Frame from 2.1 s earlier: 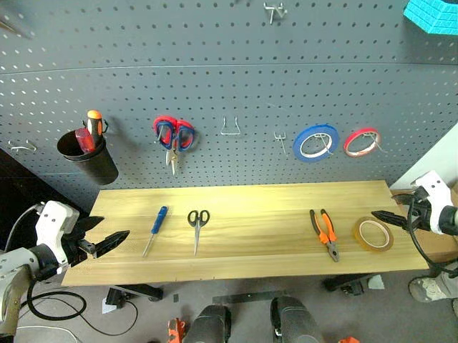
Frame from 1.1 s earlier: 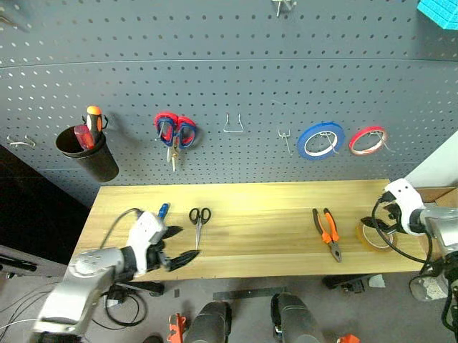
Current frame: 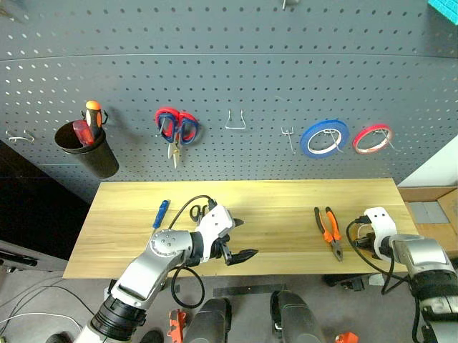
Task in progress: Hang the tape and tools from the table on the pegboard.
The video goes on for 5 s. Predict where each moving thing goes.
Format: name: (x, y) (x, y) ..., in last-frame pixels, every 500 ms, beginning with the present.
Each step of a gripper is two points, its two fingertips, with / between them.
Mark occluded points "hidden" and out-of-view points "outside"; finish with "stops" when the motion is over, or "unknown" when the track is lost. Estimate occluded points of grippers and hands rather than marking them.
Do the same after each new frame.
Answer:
yellow tape roll: (374, 234) (322, 181) (285, 153) (278, 148) (274, 145) (268, 144) (276, 143) (278, 139) hidden (280, 139) (282, 139)
orange and black pliers: (330, 232) (326, 229) (325, 229) (322, 228) (319, 227) (318, 224) (313, 226) (213, 138) (196, 72) (201, 58) (208, 69)
black-handled scissors: (199, 224) (195, 225) (194, 226) (192, 226) (190, 226) (188, 225) (190, 224) (190, 222) stops
blue screwdriver: (157, 224) (153, 226) (151, 227) (148, 229) hidden hidden hidden (145, 224) stops
left gripper: (244, 222)/(258, 251) (229, 194)/(248, 217) (215, 185)/(236, 205) (208, 194)/(228, 216) (193, 202)/(213, 224) (175, 202)/(195, 224) (184, 197)/(203, 221) (146, 168)/(179, 184) (140, 169)/(177, 178) (161, 175)/(197, 186) (160, 178)/(196, 189)
right gripper: (354, 242)/(371, 236) (308, 198)/(318, 192) (269, 173)/(279, 165) (279, 199)/(298, 189) (296, 222)/(318, 212) (306, 228)/(323, 221) (308, 231)/(319, 227) (208, 163)/(226, 139) (188, 97)/(216, 78) (192, 79)/(219, 65) (196, 88)/(225, 71)

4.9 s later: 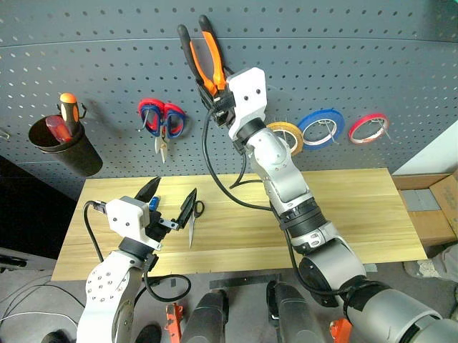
orange and black pliers: (205, 63) (216, 94) (225, 98) (223, 99) (223, 99) (223, 99) (224, 99) (228, 101) (232, 103) (235, 108) (234, 110)
black-handled scissors: (192, 220) (191, 220) (194, 219) (192, 220) (192, 220) (192, 220) (189, 210) (181, 186) (172, 162) (165, 143) (168, 145)
left gripper: (160, 177)/(196, 188) (160, 179)/(195, 191) (153, 194)/(187, 199) (170, 226)/(202, 227) (177, 227)/(211, 228) (181, 225)/(211, 226) (181, 216)/(200, 216) (174, 195)/(187, 195) (166, 174)/(174, 175) (161, 155)/(167, 157) (166, 156)/(171, 157)
right gripper: (198, 85)/(224, 69) (192, 99)/(229, 79) (202, 126)/(237, 101) (239, 247)/(258, 224) (241, 239)/(260, 217) (246, 235)/(265, 213) (245, 231)/(262, 208) (235, 232)/(249, 204) (226, 233)/(236, 200) (218, 222)/(229, 188) (215, 196)/(232, 164)

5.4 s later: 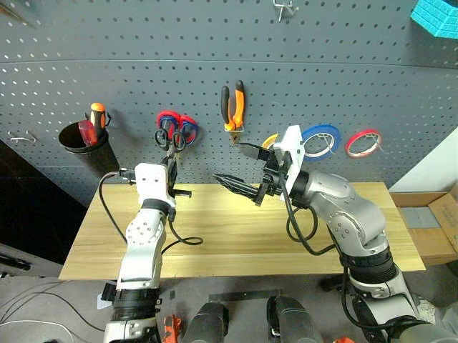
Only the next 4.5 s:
yellow tape roll: (282, 149) (278, 149) (277, 144) (277, 139) (278, 138) (280, 140) (282, 145) (283, 149) stops
orange and black pliers: (233, 112) (228, 112) (222, 104) (222, 97) (223, 96) (226, 98) (230, 104) (234, 110) (238, 114) (234, 114)
black-handled scissors: (170, 147) (167, 145) (157, 142) (156, 135) (157, 134) (160, 134) (165, 137) (170, 140) (175, 143) (172, 145)
blue screwdriver: hidden (151, 227) (148, 225) (147, 221) (148, 217) (141, 197) (99, 149) (58, 101) (43, 80) (81, 126)
left gripper: (170, 156)/(175, 157) (140, 200)/(163, 197) (134, 214)/(163, 211) (141, 217)/(156, 215) (145, 217)/(153, 216) (138, 200)/(146, 199) (97, 153)/(107, 152) (55, 107)/(68, 105) (40, 82)/(58, 80) (70, 107)/(105, 104)
right gripper: (213, 175)/(234, 144) (219, 194)/(239, 164) (226, 214)/(246, 188) (230, 219)/(249, 195) (230, 220)/(249, 195) (220, 216)/(235, 187) (208, 198)/(226, 166) (197, 180)/(216, 145) (192, 171)/(211, 135) (199, 182)/(217, 143)

